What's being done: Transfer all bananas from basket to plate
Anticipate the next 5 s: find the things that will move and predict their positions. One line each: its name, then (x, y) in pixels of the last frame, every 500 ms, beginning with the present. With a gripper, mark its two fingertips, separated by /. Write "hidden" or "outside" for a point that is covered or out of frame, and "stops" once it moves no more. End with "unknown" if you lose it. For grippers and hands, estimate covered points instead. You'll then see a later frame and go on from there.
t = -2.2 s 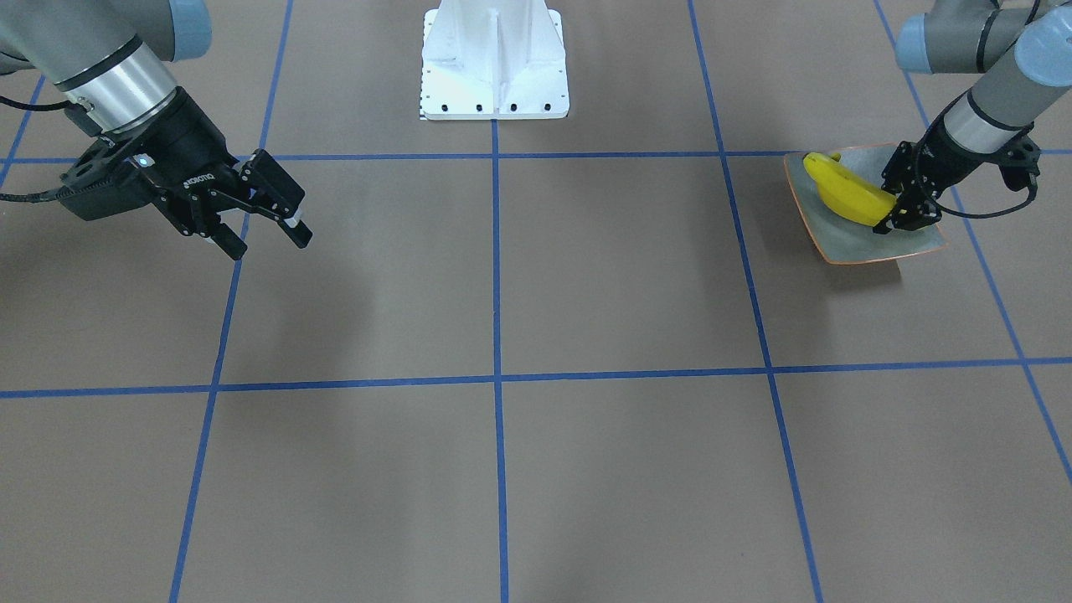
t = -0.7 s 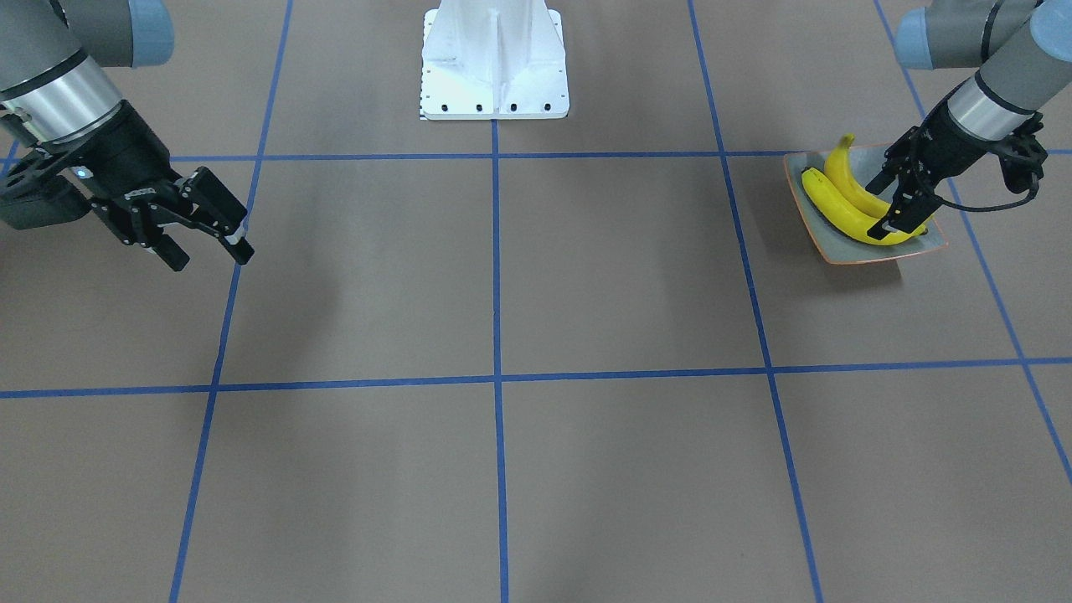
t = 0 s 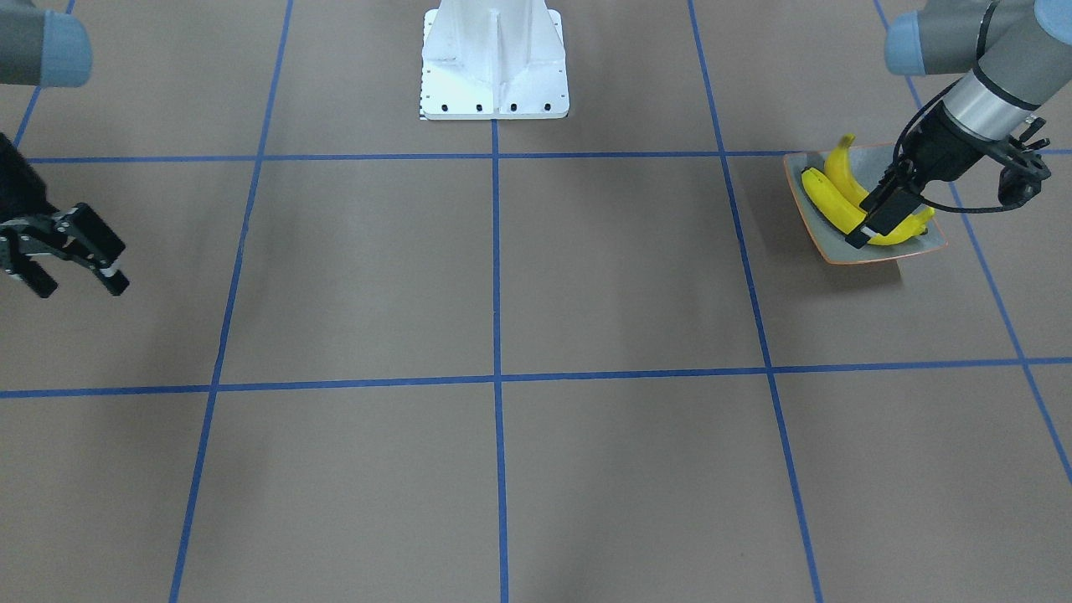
robot's left gripper: (864, 224)/(841, 250) (887, 242)/(845, 255) (893, 250)/(845, 256) (896, 249)/(849, 255) (894, 245)/(849, 254) (893, 240)/(848, 249) (889, 237)/(847, 248) (885, 232)/(845, 244) (882, 225)/(844, 237) (878, 226)/(841, 239) (873, 228)/(836, 241)
robot's right gripper: (52, 301)/outside outside outside outside outside outside outside outside outside outside outside

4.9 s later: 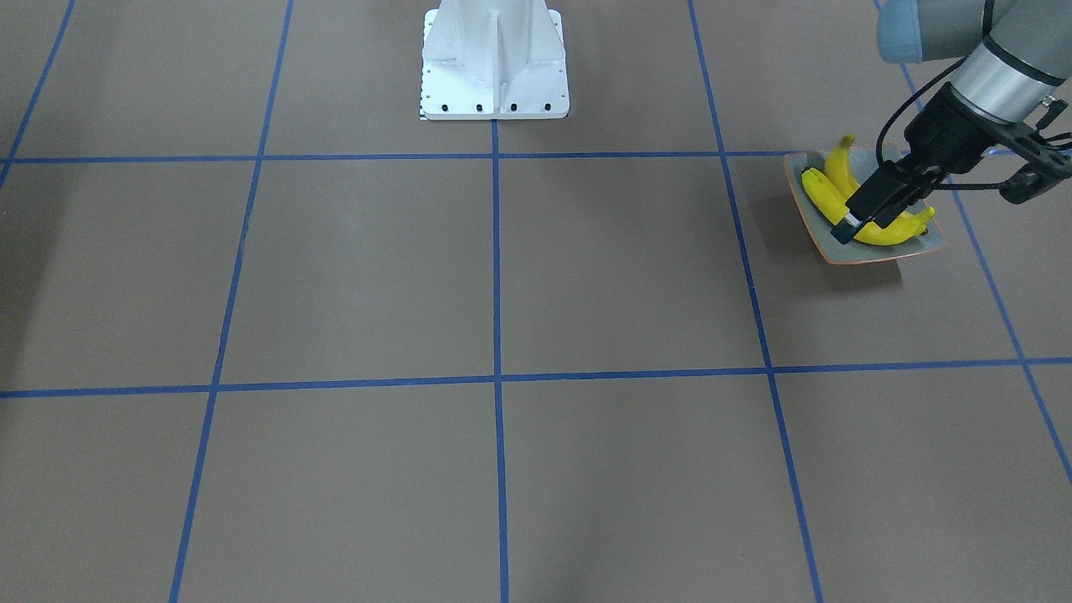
long bright yellow banana: hidden hidden hidden (152, 300) (224, 298) (324, 297) (423, 295) (430, 287) (433, 282) (434, 278) (440, 275)
robot's left gripper: (874, 227)/(837, 240) (863, 237)/(825, 249) (828, 262)/(796, 282) (757, 262)/(737, 296) (637, 245)/(626, 291) (550, 236)/(540, 285) (511, 247)/(500, 299) (506, 251)/(496, 302) (502, 253)/(495, 302) (495, 269)/(493, 301) (493, 270)/(491, 294)
robot's right gripper: outside outside outside (117, 364)/(105, 342) (249, 376)/(246, 349) (348, 365)/(347, 337) (382, 356)/(382, 328) (388, 345)/(390, 318) (392, 344)/(396, 317) (392, 336)/(397, 309) (384, 342)/(392, 301)

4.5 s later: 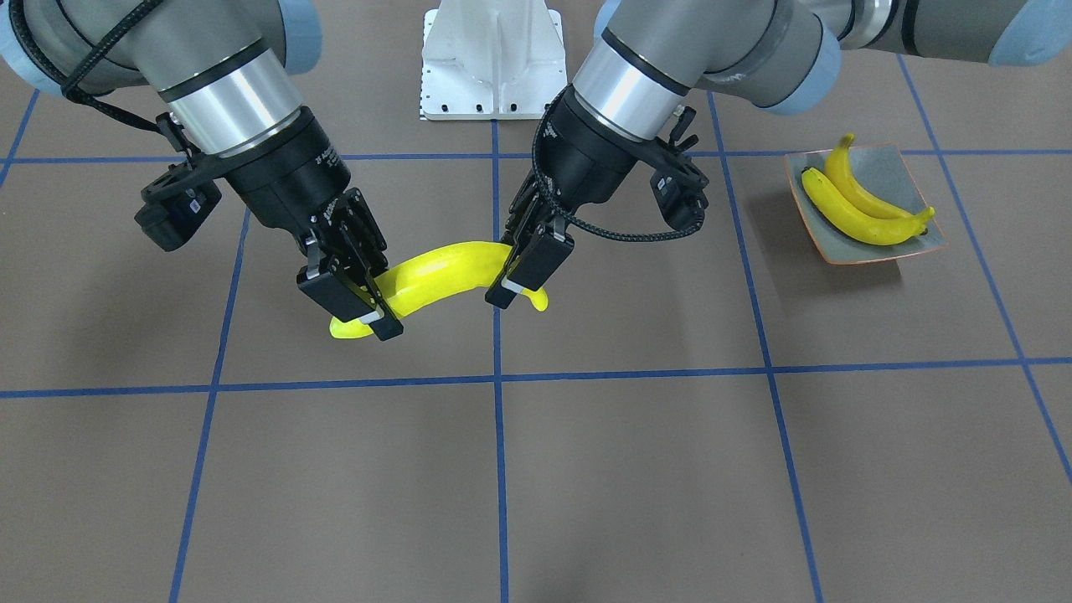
long bright yellow banana: (434, 278) (440, 275) (480, 262) (580, 230) (680, 199) (751, 184) (805, 179) (859, 173) (865, 180) (865, 187) (866, 195)
robot's left gripper: (495, 269)/(493, 300) (492, 270)/(491, 294) (523, 263)/(522, 283) (610, 234)/(606, 248) (711, 209)/(703, 217) (818, 204)/(807, 208) (874, 193)/(864, 196) (894, 197)/(883, 198) (896, 201)/(885, 200) (895, 211)/(884, 209) (896, 225)/(885, 223)
robot's right gripper: (392, 336)/(397, 309) (384, 342)/(392, 301) (330, 338)/(344, 287) (287, 346)/(296, 298) (262, 359)/(260, 316) (220, 364)/(187, 336) (143, 354)/(82, 346) (84, 335)/(11, 339) stops

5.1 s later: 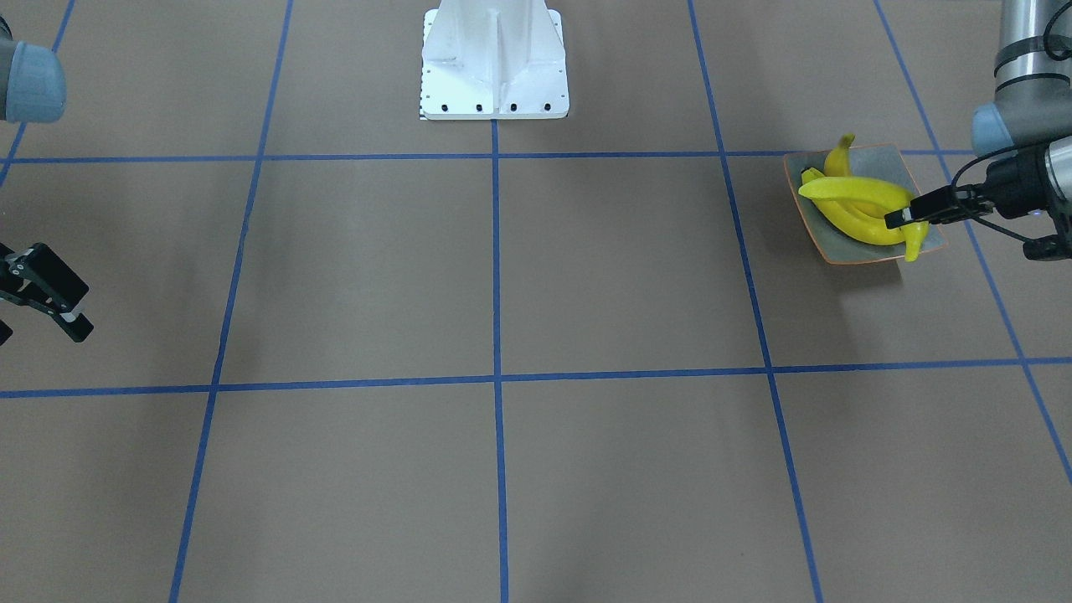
long bright yellow banana: (866, 196) (863, 198) (859, 201) (843, 223) stops
robot's left gripper: (896, 226)/(884, 224) (884, 226)/(872, 224) (888, 230)/(876, 227) (897, 237)/(878, 233) (899, 236)/(877, 231) (934, 246)/(907, 240) (1020, 282)/(984, 279) outside/(1023, 303) outside/(1028, 304) stops
robot's right gripper: (85, 336)/(11, 339) (86, 336)/(12, 340) (90, 336)/(16, 339) (97, 330)/(25, 333) (95, 327)/(25, 330) (75, 331)/(4, 333) (20, 330)/outside outside outside outside outside

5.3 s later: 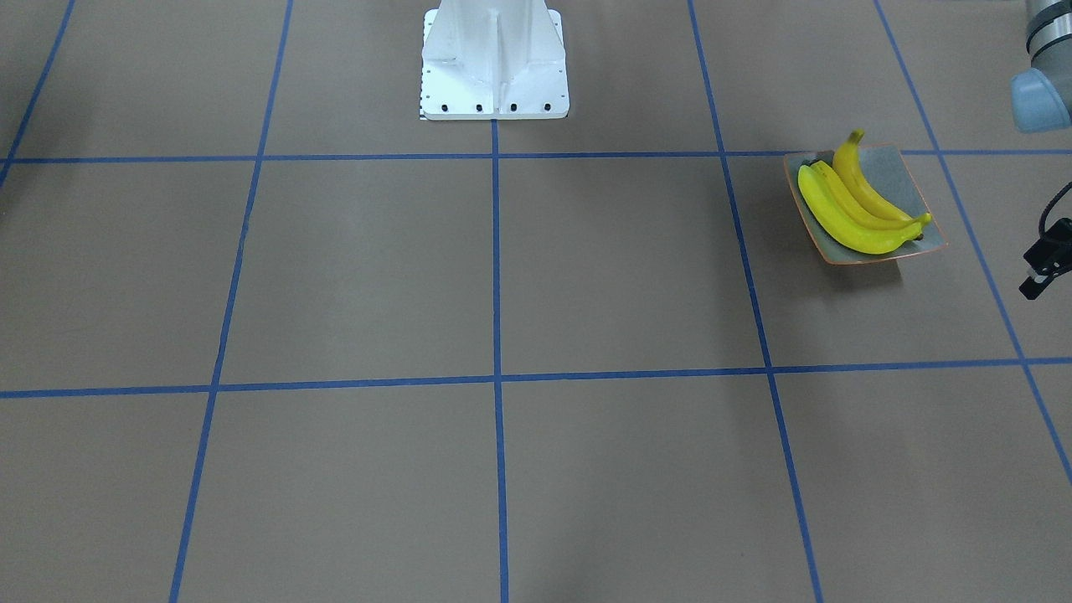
robot's left gripper: outside/(1026, 298) outside/(1025, 297) outside/(1024, 298) outside/(1020, 295) outside/(1016, 290) outside/(1014, 288) stops

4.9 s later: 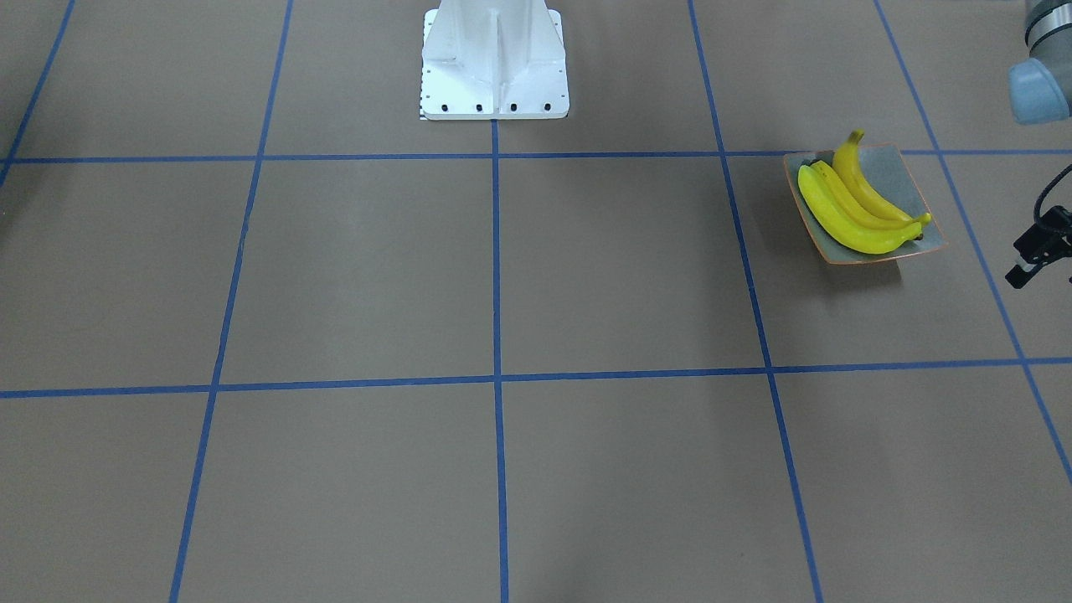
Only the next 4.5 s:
robot's left gripper: (1070, 289)/(1011, 285) outside/(1013, 280) outside/(1013, 279) (1066, 281)/(1008, 276) (1065, 281)/(1008, 276) (1061, 281)/(1005, 277) (1058, 285)/(1004, 283) (1029, 285)/(985, 285) (997, 310)/(961, 315) (864, 308)/(830, 319)
robot's right gripper: outside outside outside outside outside outside outside outside outside (122, 321)/(92, 306)

